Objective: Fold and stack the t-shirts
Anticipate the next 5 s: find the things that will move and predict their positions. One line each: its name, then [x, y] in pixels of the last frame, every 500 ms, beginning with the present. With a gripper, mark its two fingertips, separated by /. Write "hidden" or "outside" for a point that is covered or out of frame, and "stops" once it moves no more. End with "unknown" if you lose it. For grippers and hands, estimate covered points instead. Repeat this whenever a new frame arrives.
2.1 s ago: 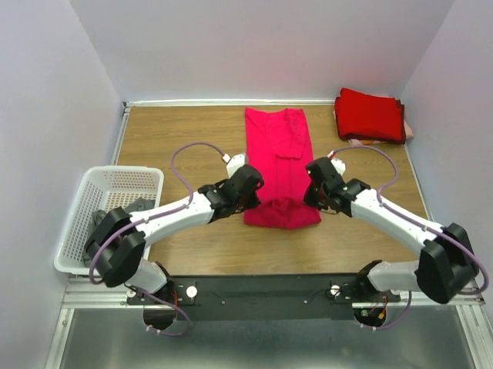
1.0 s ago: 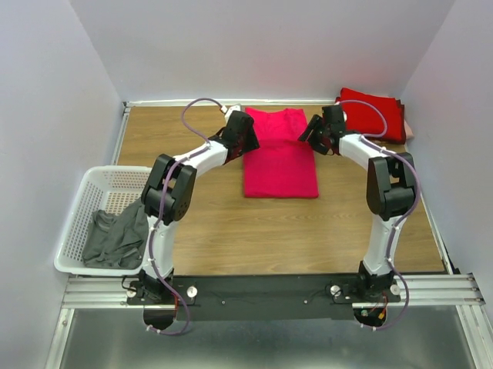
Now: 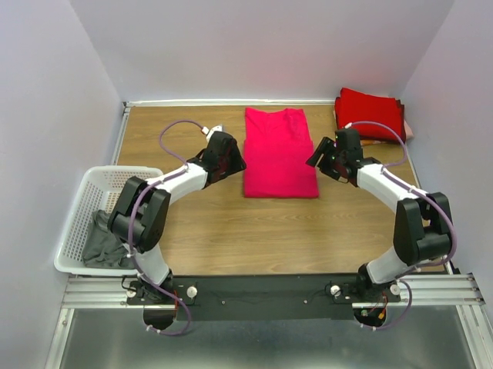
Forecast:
pink t-shirt: [279, 155] [279, 155] [279, 155] [279, 155] [279, 155] [279, 155] [279, 155] [279, 155] [276, 177] [274, 191] [273, 175]
robot's left gripper: [233, 168]/[245, 164] [234, 181]/[250, 176] [241, 193]/[256, 188] [241, 193]/[255, 187] [239, 194]/[252, 188] [243, 194]/[252, 188] [247, 195]/[254, 191] [251, 194]/[251, 194] [249, 218]/[249, 218] [251, 227]/[251, 227] [240, 179]/[240, 179]
robot's right gripper: [307, 163]/[321, 170] [313, 183]/[326, 191] [312, 192]/[324, 200] [311, 193]/[321, 200] [311, 192]/[321, 199] [311, 191]/[321, 198] [312, 192]/[318, 196] [314, 194]/[314, 194] [302, 212]/[302, 212] [309, 221]/[309, 221] [309, 168]/[309, 168]

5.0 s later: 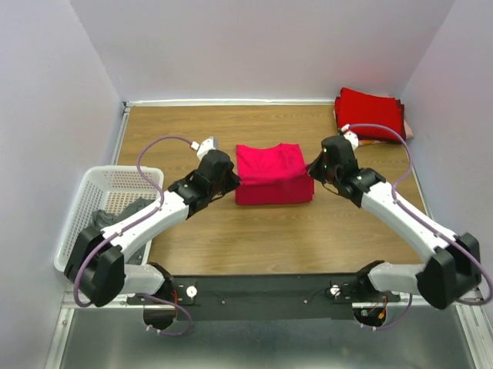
pink t-shirt: [273, 175] [269, 157] [268, 147] [269, 148] [270, 155] [268, 158] [268, 158] [276, 148] [299, 126] [325, 111] [336, 106]
robot's left gripper: [240, 178]/[240, 178] [238, 127]/[238, 127] [223, 117]/[230, 113] [251, 142]/[251, 142] [247, 165]/[247, 165] [245, 168]/[245, 168] [245, 168]/[245, 168] [242, 151]/[248, 149] [231, 143]/[236, 141] [217, 150]/[222, 149] [219, 153]/[223, 153]
robot's right gripper: [309, 168]/[309, 168] [303, 128]/[303, 128] [302, 116]/[314, 124] [286, 157]/[295, 160] [293, 168]/[304, 172] [296, 155]/[310, 162] [280, 154]/[290, 160] [292, 149]/[292, 149] [315, 107]/[315, 107] [339, 90]/[339, 90] [349, 88]/[349, 88]

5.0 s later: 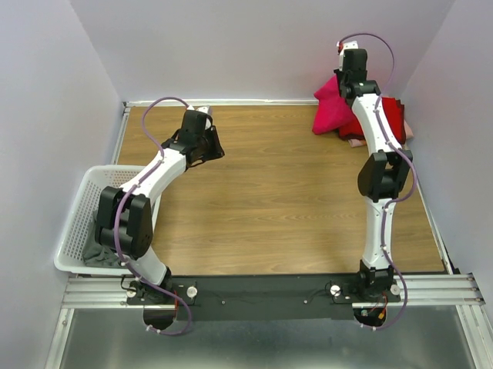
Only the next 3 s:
pink t-shirt: [336, 106] [344, 102] [352, 96] [364, 99] [372, 118] stops
robot's left gripper: [219, 153]/[223, 153] [220, 153]/[224, 153] [220, 155]/[224, 154] [221, 156]/[225, 156] [222, 158]/[226, 157] [222, 158]/[226, 158] [230, 166]/[233, 165]
robot's right gripper: [349, 88]/[349, 88] [357, 83]/[357, 83] [366, 75]/[366, 75] [385, 87]/[385, 87] [382, 93]/[405, 99] [336, 106]/[358, 113] [287, 153]/[309, 157]

